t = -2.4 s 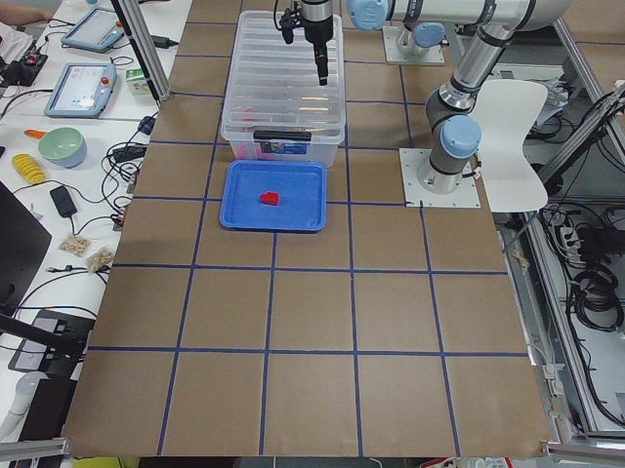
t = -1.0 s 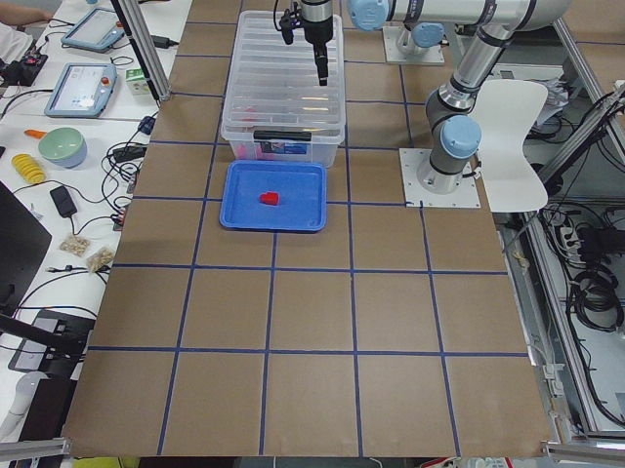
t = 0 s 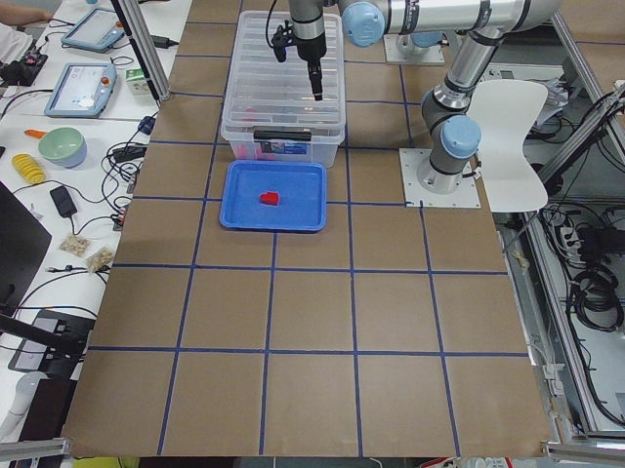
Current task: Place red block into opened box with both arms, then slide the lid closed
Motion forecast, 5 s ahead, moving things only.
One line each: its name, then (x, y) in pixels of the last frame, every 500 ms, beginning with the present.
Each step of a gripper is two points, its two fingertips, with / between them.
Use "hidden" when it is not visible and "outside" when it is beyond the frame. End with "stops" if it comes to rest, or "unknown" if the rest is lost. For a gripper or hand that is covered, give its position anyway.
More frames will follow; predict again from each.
red block: (269, 198) (269, 198) (269, 198) (269, 198) (269, 198) (269, 198) (269, 198) (264, 189) (257, 173) (254, 149) (260, 110)
translucent ribbed box lid: (286, 72) (286, 72) (286, 67) (287, 59) (288, 48) (290, 36) (290, 30) stops
robot's left gripper: (319, 102)/(316, 81) (303, 135)/(304, 112) (288, 165)/(289, 141) (279, 184)/(280, 161) (274, 200)/(275, 177) (272, 210)/(273, 187) (273, 211)/(274, 193) (272, 206)/(272, 198) (259, 193)/(260, 184) (256, 161)/(257, 152) (263, 119)/(264, 111)
robot's right gripper: (298, 20)/(299, 8) (299, 20)/(299, 7) (299, 20)/(299, 7) (299, 13)/(298, 0) (299, 4)/outside outside outside outside outside outside outside

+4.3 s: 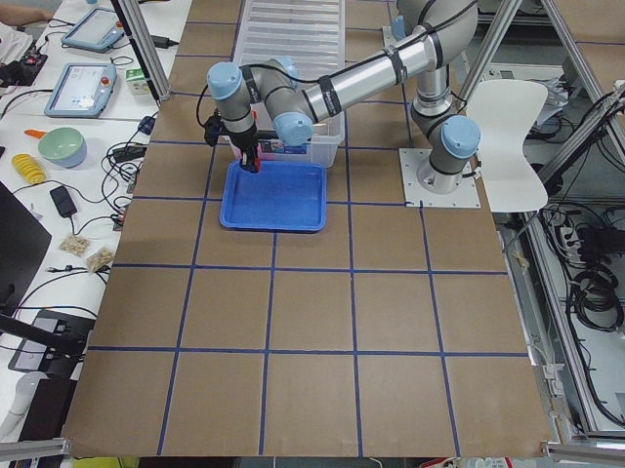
red block: (252, 164) (258, 125) (265, 101) (275, 105) hidden hidden hidden hidden hidden hidden hidden
robot's left gripper: (256, 175)/(257, 166) (259, 134)/(261, 126) (273, 105)/(273, 97) (284, 113)/(284, 106) (286, 126)/(286, 119) (286, 135)/(287, 128) (286, 141)/(287, 134) (287, 145)/(288, 137) (280, 140)/(282, 122) (275, 109)/(276, 89) (295, 77)/(296, 57)

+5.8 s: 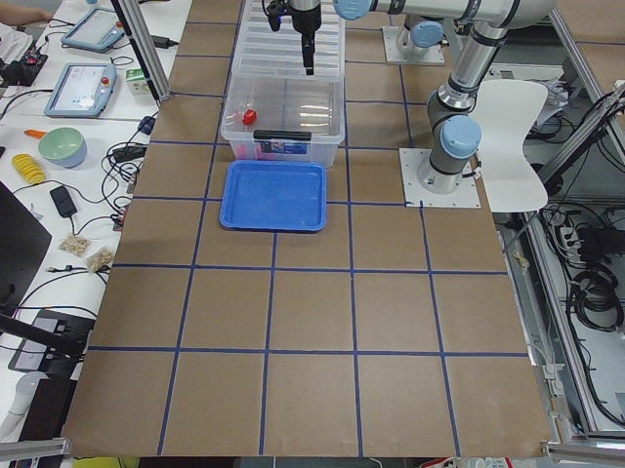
translucent ribbed box lid: (290, 28) (290, 28) (290, 28) (290, 28) (290, 28) (290, 29) (290, 31) (289, 36) (289, 41) (288, 47) (288, 56)
robot's right gripper: outside outside outside outside outside outside outside outside outside (297, 0)/outside (295, 5)/outside

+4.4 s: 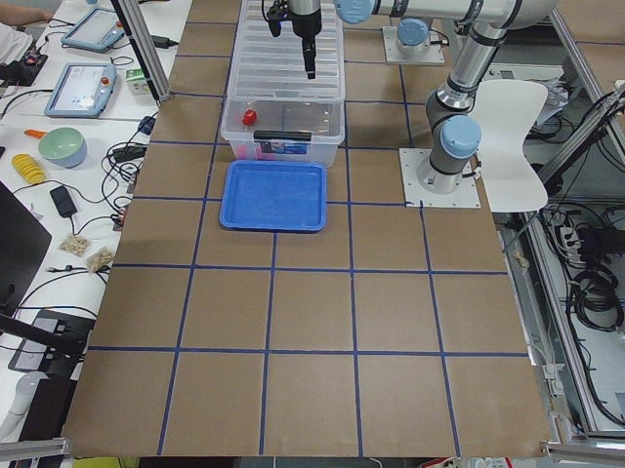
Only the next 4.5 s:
translucent ribbed box lid: (288, 46) (288, 55) (287, 64) (287, 68) (286, 72) stops
robot's right gripper: outside (295, 5)/outside (293, 10)/outside (293, 14)/(296, 2) (293, 17)/(296, 5) (288, 12)/outside outside outside outside outside

